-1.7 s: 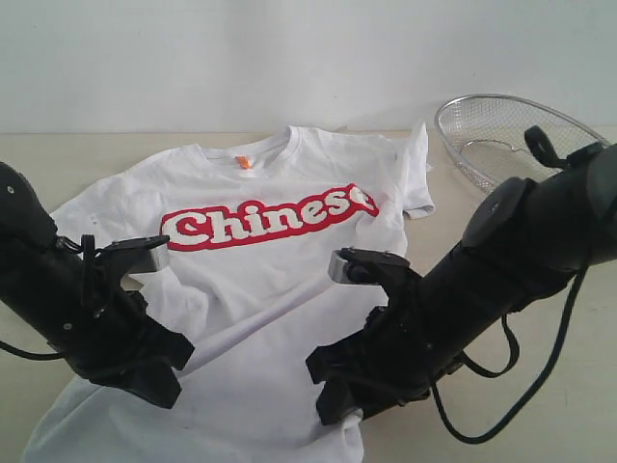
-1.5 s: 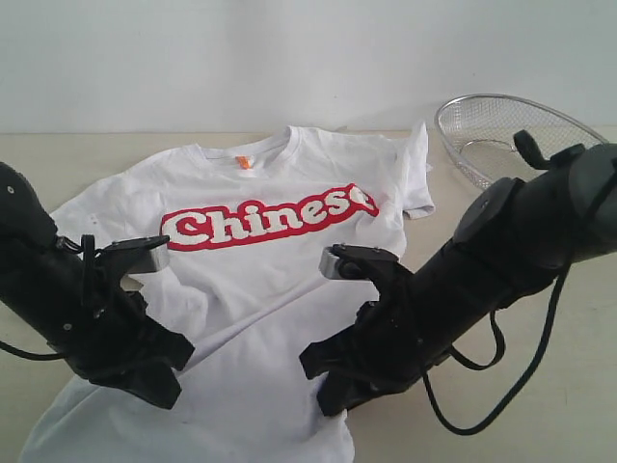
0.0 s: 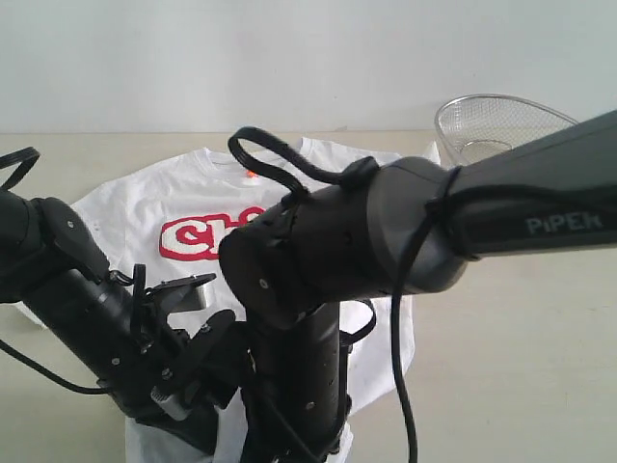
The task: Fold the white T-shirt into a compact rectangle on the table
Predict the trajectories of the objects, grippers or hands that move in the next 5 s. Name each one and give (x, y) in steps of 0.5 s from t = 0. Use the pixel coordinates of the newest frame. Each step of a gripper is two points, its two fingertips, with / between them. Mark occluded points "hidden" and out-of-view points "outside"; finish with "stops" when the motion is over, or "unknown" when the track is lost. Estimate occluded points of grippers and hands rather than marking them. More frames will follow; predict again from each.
robot's left gripper: (221, 446)/(224, 447) (222, 447)/(224, 447) (221, 447)/(224, 447) (220, 448)/(223, 448) (220, 448)/(223, 449) (216, 454)/(219, 455) (169, 461)/(173, 461) outside stops
robot's right gripper: outside/(309, 456) outside/(374, 421) (379, 415)/(402, 370) outside (435, 364)/(435, 364) (391, 434)/(391, 434) outside outside outside outside outside

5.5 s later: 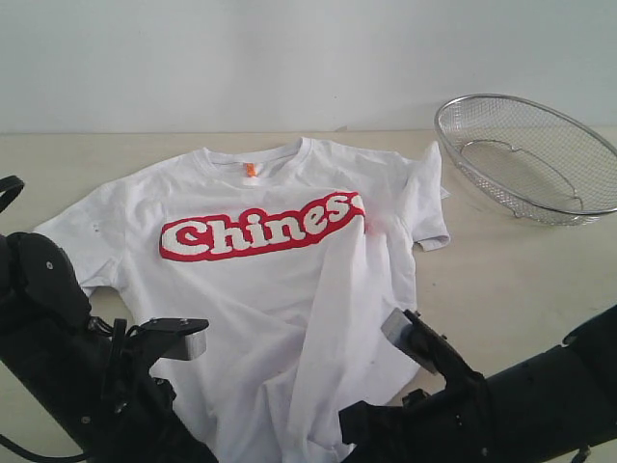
white T-shirt: (253, 291) (260, 295) (279, 303) (299, 312) (291, 312) (282, 312) (280, 312) (279, 312) (276, 312) stops
robot's left gripper: outside outside outside outside outside (124, 440)/(128, 439) (194, 389)/(197, 390) (193, 443)/(196, 444) (168, 442)/(171, 443) (155, 438)/(159, 438) (155, 438)/(159, 438)
robot's right gripper: outside outside outside outside outside (525, 452)/(525, 452) outside outside outside outside outside

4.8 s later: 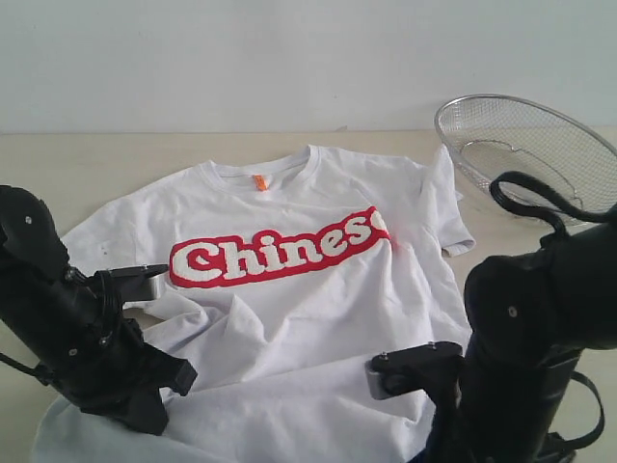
white T-shirt: (271, 312) (275, 312) (275, 312) (275, 312) (268, 311) (258, 309) (258, 309) (258, 309) (258, 309) (250, 306) (248, 306)
robot's right gripper: outside outside (511, 375)/(511, 375) (503, 364)/(503, 364) (436, 385)/(437, 385) (313, 389)/(313, 389) (466, 394)/(466, 394) (440, 454)/(440, 454) outside (275, 443)/(275, 443) outside

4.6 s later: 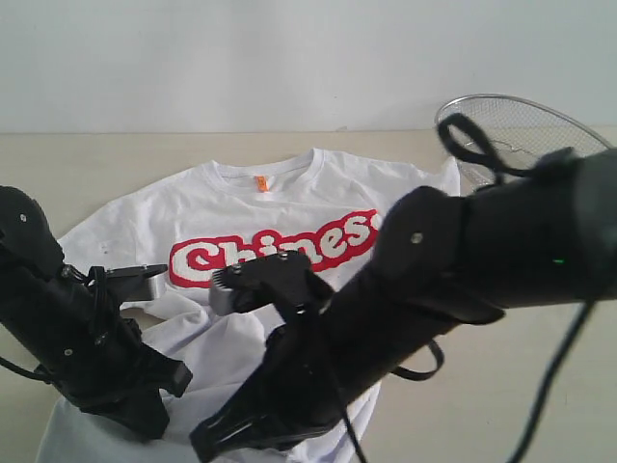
white T-shirt: (249, 306) (248, 306) (247, 306) (247, 306) (247, 306) (247, 306) (255, 308) (270, 313) (275, 314) stops
robot's left gripper: (161, 436)/(165, 437) (161, 436)/(165, 437) (162, 436)/(166, 436) (168, 434)/(171, 435) (168, 434)/(171, 435) (168, 434)/(172, 435) (168, 434)/(172, 435) (168, 434)/(172, 434) (170, 447)/(173, 448) (167, 453)/(171, 454) (182, 318)/(185, 319)
robot's right gripper: (246, 439)/(246, 439) outside (335, 423)/(335, 423) outside outside/(315, 444) outside (412, 411)/(412, 411) outside outside outside (507, 199)/(508, 199)

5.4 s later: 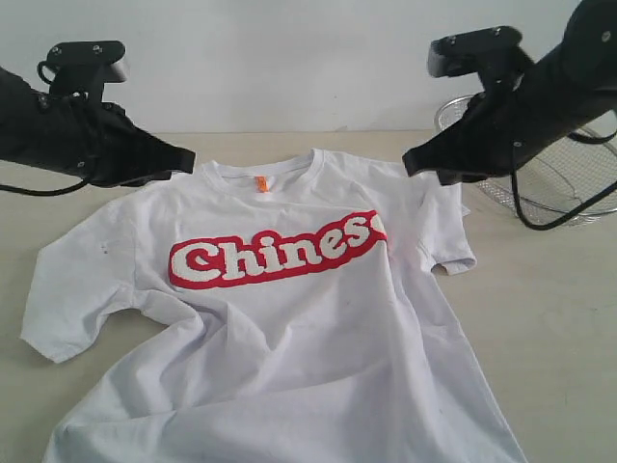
wire mesh basket: (529, 160) (529, 160) (529, 160) (529, 160) (529, 160) (537, 159) (549, 157) (554, 155) (568, 151) (582, 147) (587, 142)
robot's left gripper: (165, 168)/(168, 168) (194, 253)/(197, 253) (137, 234)/(139, 234) (158, 184)/(160, 184) (180, 222)/(182, 222) (181, 234)/(184, 235) (182, 239)/(185, 239) (183, 243)/(185, 243) (182, 244)/(184, 243) stops
robot's right gripper: (441, 177)/(441, 177) (388, 226)/(389, 226) (401, 233)/(401, 233) (414, 207)/(414, 207) (437, 198)/(437, 198) (477, 188)/(477, 188) (469, 196)/(469, 196) (443, 205)/(443, 205) (496, 203)/(496, 203) (538, 198)/(538, 198) (522, 203)/(522, 203)

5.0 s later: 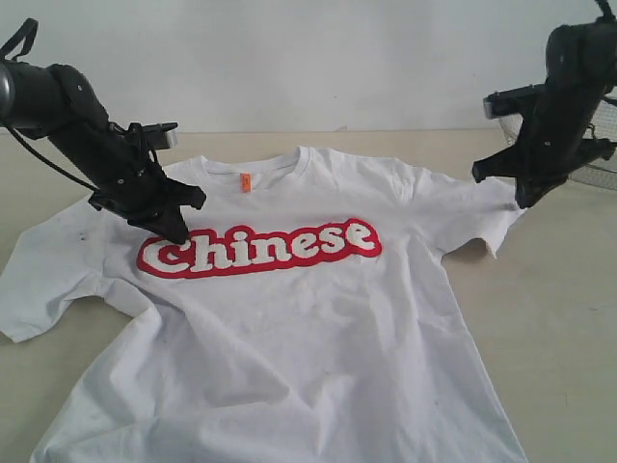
robot's left gripper: (178, 245)/(180, 245) (178, 245)/(180, 245) (184, 244)/(186, 244) (188, 244)/(190, 244) (188, 245)/(191, 245) (189, 245)/(191, 245) (189, 245)/(192, 245) (190, 246)/(192, 246) (190, 247)/(193, 247) (172, 191)/(174, 191) (44, 223)/(47, 222)
robot's right gripper: (522, 203)/(522, 203) (470, 220)/(470, 220) (489, 232)/(489, 232) (505, 211)/(521, 234) (471, 213)/(497, 243) (488, 225)/(489, 225) (417, 205)/(417, 205) (371, 239)/(375, 237) (385, 208)/(409, 200) (380, 220)/(380, 220) (347, 233)/(347, 233)

